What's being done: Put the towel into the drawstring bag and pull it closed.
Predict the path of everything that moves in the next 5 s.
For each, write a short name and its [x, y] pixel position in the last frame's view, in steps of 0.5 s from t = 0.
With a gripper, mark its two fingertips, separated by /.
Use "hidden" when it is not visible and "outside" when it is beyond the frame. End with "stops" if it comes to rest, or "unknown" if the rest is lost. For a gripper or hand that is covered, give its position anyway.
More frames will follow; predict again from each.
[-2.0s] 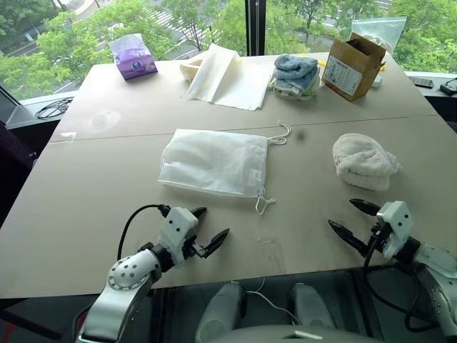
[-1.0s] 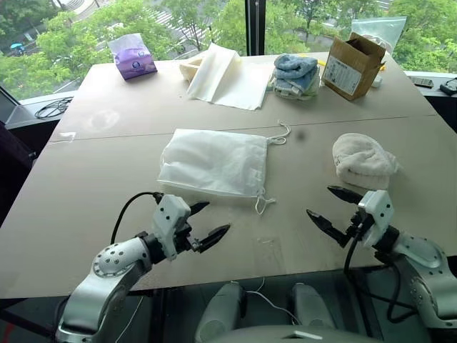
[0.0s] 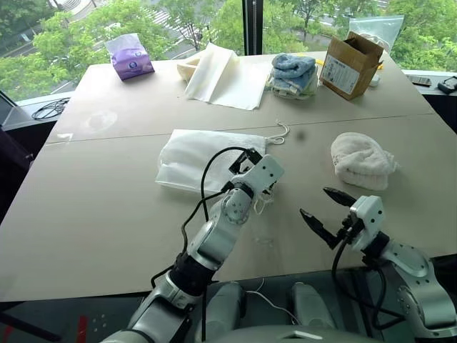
white drawstring bag: [213, 163] [194, 161] [152, 155] [155, 154] [154, 155] [141, 154] [127, 158] [115, 164] [108, 166] [104, 167] [169, 131]
left gripper: [251, 149]/[273, 169] [228, 146]/[252, 161] [157, 146]/[189, 155] [174, 150]/[203, 159] [180, 144]/[209, 152] [159, 143]/[191, 148] [137, 152]/[170, 155] [114, 168]/[148, 163] [99, 179]/[133, 171] [112, 183]/[118, 182] [157, 135]/[161, 135]
right gripper: [300, 209]/[323, 188] [301, 211]/[324, 189] [294, 207]/[316, 185] [292, 204]/[313, 182] [293, 204]/[313, 182] [293, 203]/[313, 181] [292, 204]/[312, 182] [287, 208]/[304, 183] [281, 219]/[296, 191] [280, 219]/[295, 189] [297, 179]/[319, 155]

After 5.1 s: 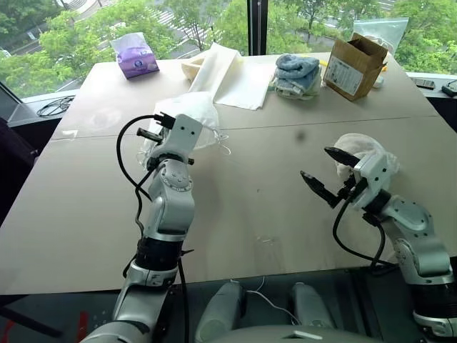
white drawstring bag: [181, 124] [206, 117] [214, 118] [220, 119] [233, 121] [242, 113] [241, 104] [248, 108] [247, 105] [243, 104] [218, 108]
folded cream towel: [366, 161] [364, 160] [361, 158] [360, 155] [359, 149] [314, 152] [278, 189] [260, 152] [280, 135] [275, 136] [257, 141]
left gripper: [166, 125]/[169, 126] [195, 107]/[198, 108] [202, 105]/[205, 106] [206, 106]/[209, 108] [217, 106]/[220, 107] [225, 97]/[228, 99] [226, 87]/[228, 89] [242, 104]/[244, 106] [261, 119]/[263, 121] [262, 127]/[264, 129] [268, 133]/[270, 135]
right gripper: [301, 171]/[324, 149] [338, 164]/[365, 143] [334, 174]/[356, 150] [346, 163]/[365, 146] [353, 154]/[362, 147] [311, 157]/[317, 153] [277, 186]/[282, 182] [260, 145]/[265, 143] [282, 130]/[287, 129] [273, 125]/[278, 124] [248, 139]/[252, 136]

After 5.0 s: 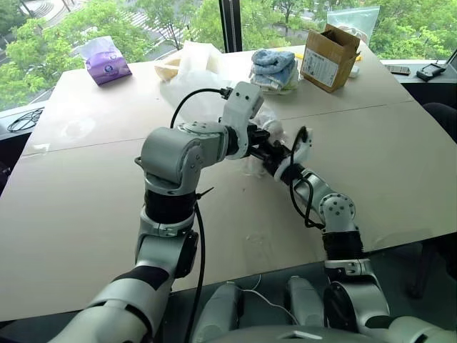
white drawstring bag: [218, 108] [217, 94] [215, 91] [228, 107] [232, 108] [245, 108] [264, 103] [262, 110] [261, 132] [273, 137] [269, 138]
folded cream towel: [257, 141] [256, 132] [263, 130] [265, 144] [258, 144] [255, 141] [271, 136] [272, 131] [275, 141] [286, 148] [283, 149]
left gripper: [268, 133]/[270, 135] [273, 138]/[275, 141] [273, 141]/[275, 143] [265, 129]/[267, 131] [261, 127]/[263, 129] [264, 128]/[265, 130] [264, 132]/[266, 134] [271, 132]/[272, 135] [279, 125]/[281, 127] [291, 131]/[293, 133] [288, 134]/[289, 136]
right gripper: [248, 139]/[252, 136] [251, 129]/[255, 126] [260, 128]/[264, 125] [260, 139]/[264, 136] [251, 136]/[255, 133] [249, 137]/[254, 134] [271, 127]/[276, 125] [275, 119]/[280, 118] [279, 120]/[285, 118] [291, 126]/[297, 125] [287, 130]/[293, 129]

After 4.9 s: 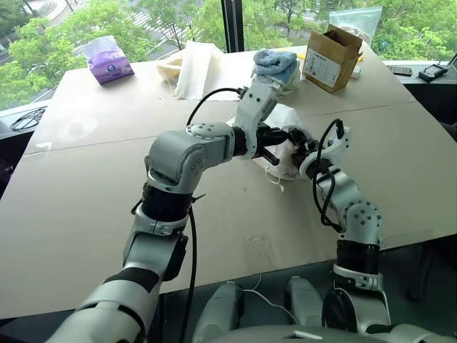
white drawstring bag: [270, 138] [267, 137] [266, 139] [264, 137] [261, 136] [259, 134] [257, 132] [255, 130] [252, 125] [250, 120] [249, 118]
folded cream towel: [283, 149] [281, 148] [280, 149] [276, 149] [272, 149] [269, 149] [265, 147] [263, 146] [262, 141] [261, 136] [261, 134]
left gripper: [288, 134]/[289, 136] [288, 136]/[289, 138] [291, 132]/[293, 134] [284, 137]/[285, 140] [276, 143]/[278, 145] [270, 139]/[271, 141] [261, 132]/[262, 134] [256, 128]/[258, 130] [260, 130]/[261, 132] [264, 133]/[265, 135] [264, 134]/[266, 136]
right gripper: [288, 130]/[293, 129] [286, 131]/[291, 129] [289, 127]/[295, 125] [281, 132]/[287, 130] [273, 136]/[279, 134] [267, 139]/[272, 137] [259, 142]/[264, 140] [255, 144]/[260, 141] [258, 141]/[263, 138] [261, 138]/[266, 134] [267, 144]/[274, 138]

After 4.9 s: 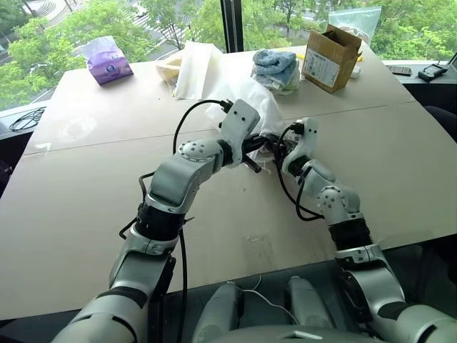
white drawstring bag: [248, 117] [254, 120] [257, 120] [258, 120] [258, 121] [257, 121] [257, 121] [256, 121] [257, 121] [267, 118] [274, 101]
folded cream towel: [260, 134] [265, 134] [267, 134] [269, 135] [270, 135] [270, 135] [269, 135] [269, 135] [270, 136] [271, 132] hidden
left gripper: [266, 137]/[267, 139] [258, 123]/[260, 125] [257, 122]/[258, 124] [264, 119]/[274, 125] [241, 136]/[254, 147] [239, 154]/[252, 163] [240, 155]/[252, 164] [241, 156]/[251, 164] [244, 156]/[248, 160] [194, 134]/[198, 135] [141, 82]/[145, 83]
right gripper: [264, 139]/[269, 134] [279, 164]/[294, 156] [281, 165]/[300, 158] [296, 158]/[302, 156] [295, 154]/[298, 153] [293, 155]/[297, 153] [293, 157]/[297, 155] [292, 159]/[295, 157] [290, 159]/[294, 158] [340, 143]/[344, 143] [391, 113]/[395, 114]

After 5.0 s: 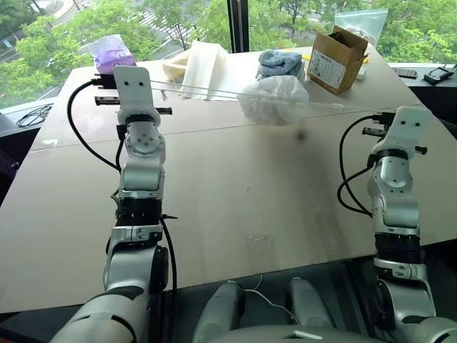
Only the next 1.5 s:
white drawstring bag: [274, 101] [261, 112] [258, 122] [258, 126]
left gripper: [141, 82]/[145, 83] [114, 98]/[118, 99] [186, 135]/[202, 146] [218, 171]/[241, 189]
right gripper: [391, 113]/[395, 114] [418, 124]/[421, 126] [337, 159]/[353, 150] [308, 189]/[326, 174]

